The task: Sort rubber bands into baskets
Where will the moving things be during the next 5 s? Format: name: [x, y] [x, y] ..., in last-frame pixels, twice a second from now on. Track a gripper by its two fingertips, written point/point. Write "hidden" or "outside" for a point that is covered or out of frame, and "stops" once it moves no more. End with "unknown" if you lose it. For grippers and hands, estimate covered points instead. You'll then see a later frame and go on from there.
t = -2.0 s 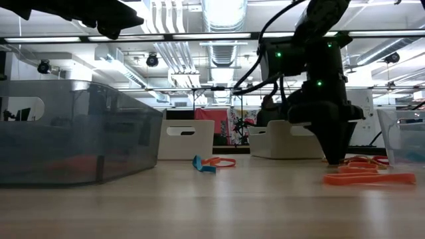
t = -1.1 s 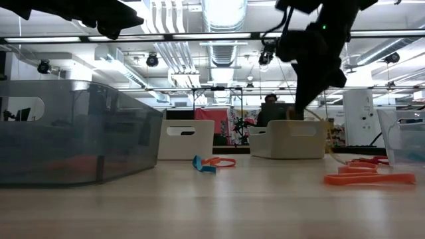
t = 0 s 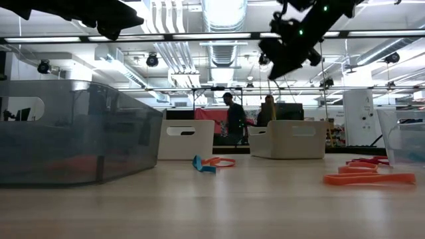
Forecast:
orange rubber band: [218, 162] [218, 162] [218, 162] [218, 162] [218, 162] [218, 162] [218, 162] [218, 162] [218, 162] [218, 162] [224, 144]
robot's left gripper: [141, 21]/[137, 15] [141, 21]/[137, 15] [141, 21]/[137, 15] [146, 24]/[143, 15] [166, 29]/[163, 19] [188, 73]/[188, 69] [209, 98]/[206, 98] [216, 123]/[213, 125] [216, 145]/[213, 148] [215, 158]/[211, 163] [213, 161]/[213, 161]
robot's right gripper: [271, 78]/[271, 78] [276, 97]/[277, 96] [272, 97]/[277, 97] [265, 80]/[268, 82] [272, 62]/[273, 65] [262, 52]/[262, 54] [279, 9]/[277, 15] outside stops

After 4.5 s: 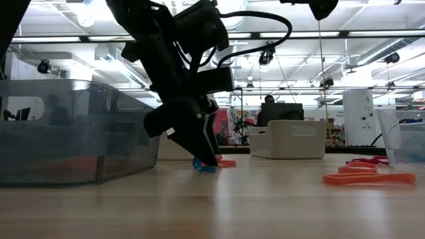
orange rubber band: [218, 162] [224, 144] [230, 126] [164, 71] [92, 87] [96, 118] [93, 163] stops
robot's left gripper: [215, 158]/[211, 163] [213, 161]/[213, 161] [225, 116]/[225, 116] [154, 59]/[154, 59] [86, 87]/[86, 87] [110, 103]/[107, 103] [122, 99]/[105, 103] [136, 55]/[118, 53] [133, 25]/[123, 22] [124, 0]/outside [118, 4]/outside
robot's right gripper: outside outside outside outside/[281, 7] outside/[273, 2] [258, 1]/[258, 12] [251, 13]/[252, 23] [238, 27]/[241, 35] [237, 69]/[244, 73] [205, 99]/[215, 102] [202, 139]/[216, 140]

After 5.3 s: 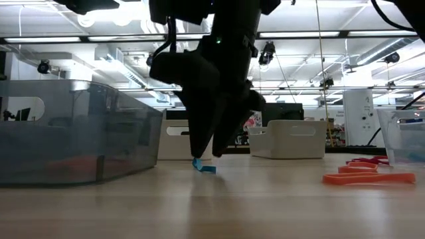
blue rubber band: [203, 165] [204, 166] [202, 163] [236, 99] [322, 54] hidden hidden hidden hidden hidden hidden
robot's left gripper: [118, 6]/outside [118, 7]/outside [120, 10]/[114, 3] [120, 11]/[114, 3] [120, 12]/[114, 4] [121, 13]/[115, 6] [123, 17]/[118, 10] [124, 16]/[119, 9] [127, 17]/[122, 10] [128, 16]/[124, 10] [130, 20]/[125, 13]
robot's right gripper: [199, 154]/[216, 154] [201, 178]/[213, 174] [211, 169]/[211, 169] [246, 94]/[246, 94] [333, 38]/[333, 38] outside outside outside [392, 49]/[391, 62] [345, 80]/[332, 88] [366, 151]/[348, 148]

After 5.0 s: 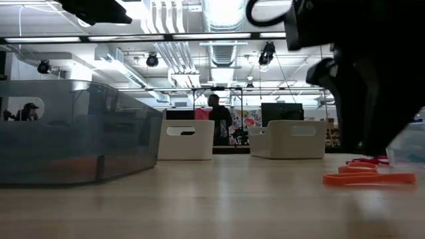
orange rubber band: [369, 179] [370, 178] [369, 177] [309, 143] [211, 89] [166, 82] [134, 86] [110, 161] stops
robot's left gripper: [130, 20]/[125, 13] [132, 25]/[128, 19] [133, 25]/[129, 19] [133, 24]/[127, 15] [138, 29]/[130, 19] [134, 19]/[130, 9] [129, 16]/[124, 5] [129, 16]/[123, 4] [127, 14]/[120, 0] [98, 12]/outside outside
robot's right gripper: [366, 151]/[348, 148] [373, 174]/[357, 169] [377, 193]/[367, 189] [314, 144]/[314, 144] [212, 89]/[212, 89] [142, 53]/[142, 53] [123, 80]/[123, 80] [123, 80]/[128, 81] [129, 64]/[136, 66] [196, 44]/[196, 48] [206, 32]/[205, 37]

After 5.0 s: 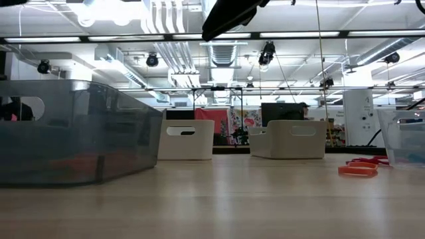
robot's right gripper: [206, 32]/[205, 37] [204, 30]/[204, 36] [205, 31]/[203, 36] [206, 33]/[203, 36] [206, 35]/[203, 38] [206, 35]/[203, 38] [205, 35]/[203, 38] [202, 32]/[199, 36] [205, 43]/[201, 46] stops

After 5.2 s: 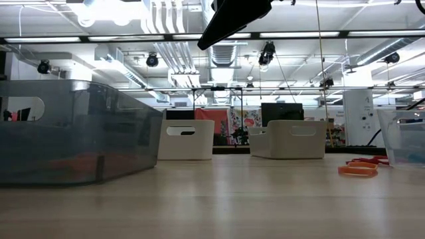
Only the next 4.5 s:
robot's right gripper: [205, 41]/[201, 45] [205, 41]/[201, 45] [205, 40]/[201, 45] [203, 39]/[200, 43] [203, 38]/[199, 43] [203, 38]/[199, 42] [203, 38]/[199, 42] [202, 37]/[198, 41] [196, 31]/[192, 36] [166, 14]/[166, 21]

